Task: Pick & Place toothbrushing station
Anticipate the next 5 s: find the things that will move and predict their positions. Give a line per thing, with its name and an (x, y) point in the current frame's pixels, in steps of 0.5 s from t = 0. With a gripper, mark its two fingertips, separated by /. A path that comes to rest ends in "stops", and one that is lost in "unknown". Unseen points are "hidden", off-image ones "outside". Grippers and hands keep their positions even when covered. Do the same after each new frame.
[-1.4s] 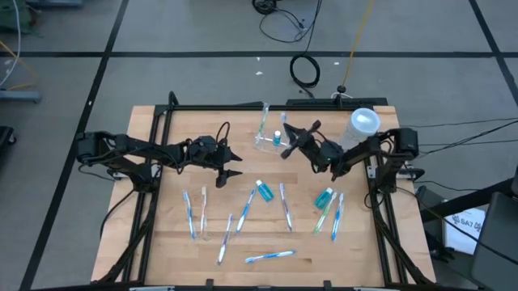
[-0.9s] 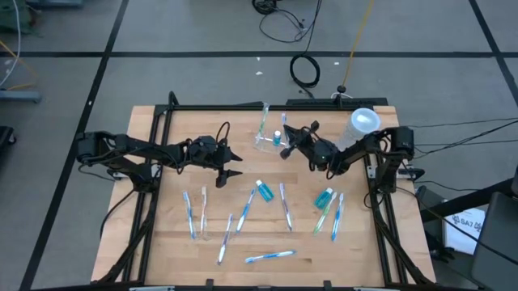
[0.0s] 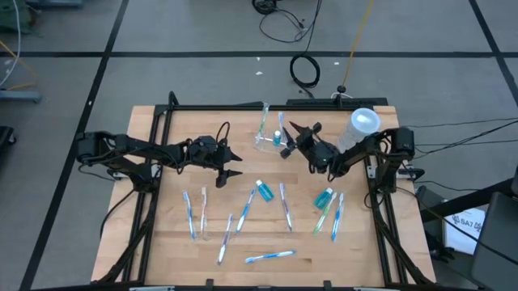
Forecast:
blue and white toothbrush: (189, 215) (189, 215) (189, 215) (190, 215) (191, 215) (192, 216) (193, 217) (190, 216) (194, 205) (216, 178) (244, 145)
robot's left gripper: (242, 161)/(242, 173) (242, 165)/(243, 176) (237, 182)/(237, 193) (190, 188)/(196, 198) (172, 195)/(182, 202) (178, 201)/(188, 207) (179, 202)/(190, 208) (184, 204)/(190, 208) (194, 198)/(194, 198) (211, 167)/(211, 167) (247, 137)/(247, 138)
robot's right gripper: (283, 127)/(289, 122) (276, 141)/(281, 133) (276, 152)/(279, 143) (275, 154)/(280, 142) (275, 153)/(280, 141) (276, 146)/(282, 135) stops

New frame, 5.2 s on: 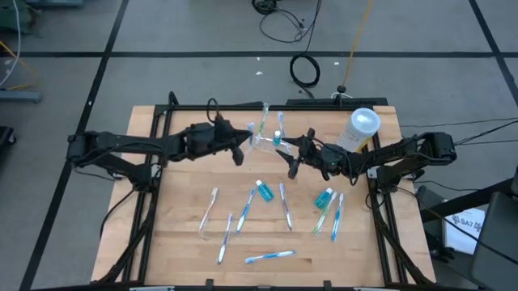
blue and white toothbrush: (250, 138) (256, 129) (259, 126) stops
robot's left gripper: (252, 131)/(252, 131) (257, 115)/(257, 115) (259, 123)/(259, 124) (258, 124)/(259, 126) (249, 128)/(254, 135) (255, 170)/(253, 178) (263, 179)/(260, 187) (260, 179)/(257, 187) (262, 180)/(259, 188) (266, 182)/(262, 192) (266, 180)/(263, 190)

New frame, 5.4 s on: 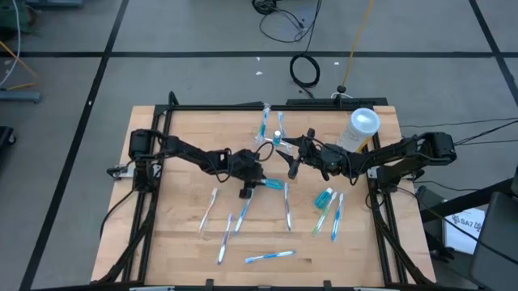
small blue mouthwash bottle: (272, 184) (271, 178) (262, 163) (257, 165) (261, 172) (265, 169) (267, 166) (268, 166) (268, 167) (267, 163) (266, 162)
robot's left gripper: (265, 179)/(264, 184) (264, 174)/(264, 179) (254, 159)/(253, 164) (251, 159)/(249, 162) (256, 170)/(253, 171) (262, 164)/(259, 164) (263, 164)/(260, 163) (265, 166)/(261, 166) (256, 152)/(255, 158) (247, 166)/(245, 175) (266, 161)/(265, 171)
robot's right gripper: (276, 149)/(282, 139) (276, 149)/(282, 139) (275, 153)/(279, 143) (266, 165)/(269, 154) (262, 171)/(264, 160) (263, 172)/(264, 162) (263, 169)/(264, 163) (264, 171)/(264, 166) (263, 171)/(263, 166) (261, 162)/(261, 156) (261, 163)/(261, 157)

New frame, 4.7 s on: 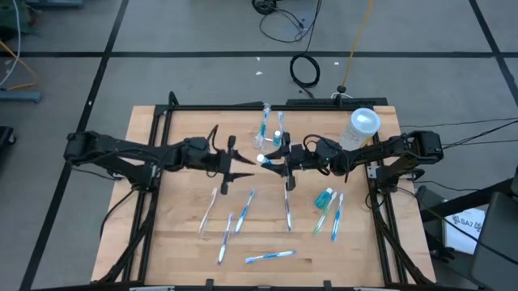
robot's left gripper: (256, 163)/(255, 173) (268, 163)/(268, 172) (269, 160)/(269, 169) (269, 158)/(269, 168) (269, 159)/(269, 168) (269, 161)/(269, 166) (268, 161)/(268, 166) (265, 159)/(265, 164) stops
robot's right gripper: (261, 163)/(261, 157) (261, 162)/(261, 156) (262, 160)/(261, 154) (261, 159)/(261, 153) (261, 159)/(261, 153) (261, 160)/(261, 154) (260, 159)/(261, 149) stops

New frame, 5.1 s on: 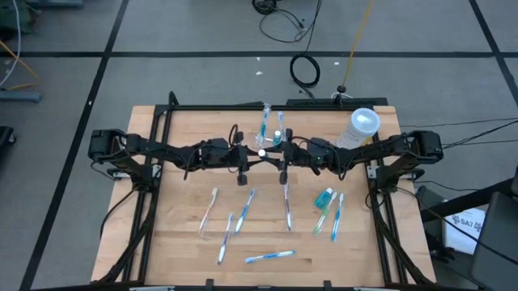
small blue mouthwash bottle: (264, 156) (267, 149) (274, 135) (270, 133) (271, 132) (272, 133) (271, 136) stops
robot's left gripper: (263, 155)/(264, 160) (258, 148)/(260, 160) (253, 151)/(255, 163) (254, 151)/(256, 164) (255, 154)/(256, 166) (255, 154)/(257, 166) (255, 154)/(257, 166) (255, 154)/(257, 166) (255, 154)/(257, 166) (255, 160)/(256, 172) (249, 168)/(251, 179)
robot's right gripper: (260, 155)/(261, 150) (264, 148)/(266, 143) (271, 133)/(274, 129) (266, 129)/(269, 126) (268, 130)/(272, 127) (267, 132)/(271, 129) (268, 131)/(272, 128) (267, 132)/(273, 128) (266, 131)/(271, 126) (265, 135)/(271, 129) (266, 161)/(269, 154)

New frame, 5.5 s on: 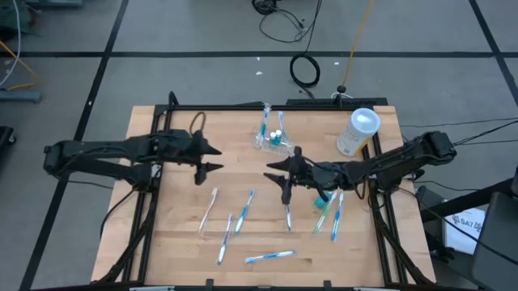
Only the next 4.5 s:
purple and white toothbrush: (287, 207) (287, 207) (287, 207) (286, 208) (285, 209) (283, 202) (282, 184) (282, 144) (284, 137) (286, 131)
robot's right gripper: (264, 174)/(267, 166) (267, 189)/(270, 182) (287, 190)/(294, 183) (285, 190)/(292, 185) (278, 196)/(284, 189) (279, 194)/(281, 192) (271, 178)/(271, 178) (278, 128)/(278, 128) (277, 122)/(277, 122) (286, 124)/(286, 124)

